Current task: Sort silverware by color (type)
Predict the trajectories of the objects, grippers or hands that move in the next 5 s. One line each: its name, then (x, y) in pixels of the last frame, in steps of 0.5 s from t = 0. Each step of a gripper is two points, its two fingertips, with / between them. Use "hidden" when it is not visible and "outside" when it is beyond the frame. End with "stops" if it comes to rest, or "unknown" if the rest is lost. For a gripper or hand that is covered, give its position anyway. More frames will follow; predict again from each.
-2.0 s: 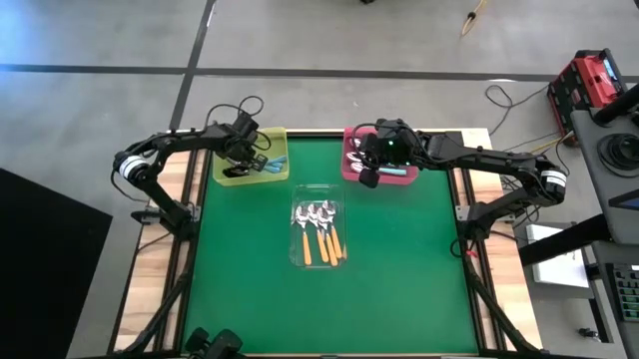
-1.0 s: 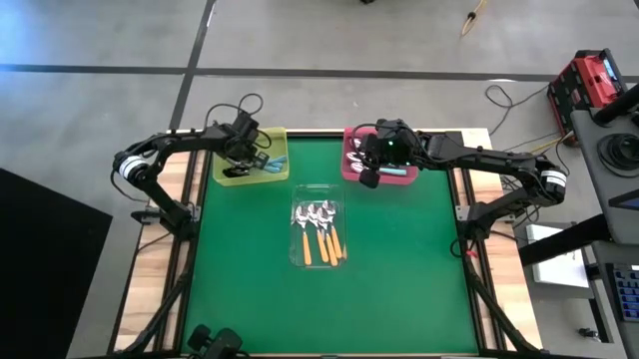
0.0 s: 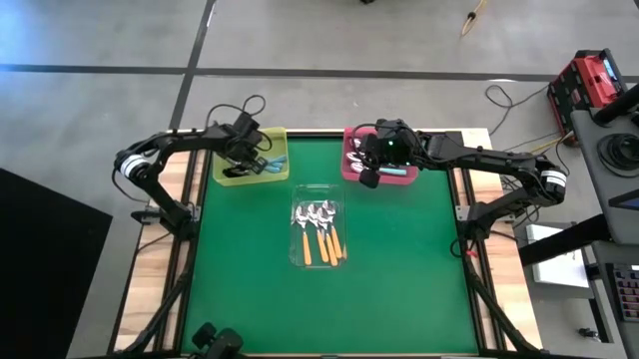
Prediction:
blue-handled spoon: (254, 158) (255, 155) (257, 153) (259, 150) stops
robot's left gripper: (252, 155)/(252, 155) (255, 152)/(255, 152) (258, 151)/(258, 151) (262, 151)/(262, 151) (260, 145)/(260, 145) (254, 158)/(254, 158) (252, 166)/(252, 166) (250, 159)/(250, 159) (251, 166)/(251, 166) (251, 160)/(251, 160) (255, 156)/(255, 156)

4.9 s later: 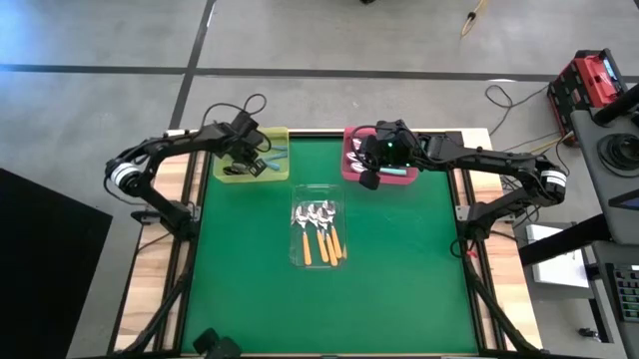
robot's left gripper: (254, 157)/(254, 157) (270, 155)/(270, 155) (277, 186)/(277, 186) (263, 191)/(263, 191) (258, 197)/(258, 197) (254, 211)/(254, 211) (250, 220)/(250, 220) (252, 221)/(252, 221) stops
robot's right gripper: (354, 157)/(355, 153) (350, 164)/(351, 160) (346, 180)/(347, 176) (363, 187)/(363, 183) (384, 189)/(384, 184) (398, 194)/(398, 190) (406, 201)/(406, 197) (401, 207)/(401, 203) stops

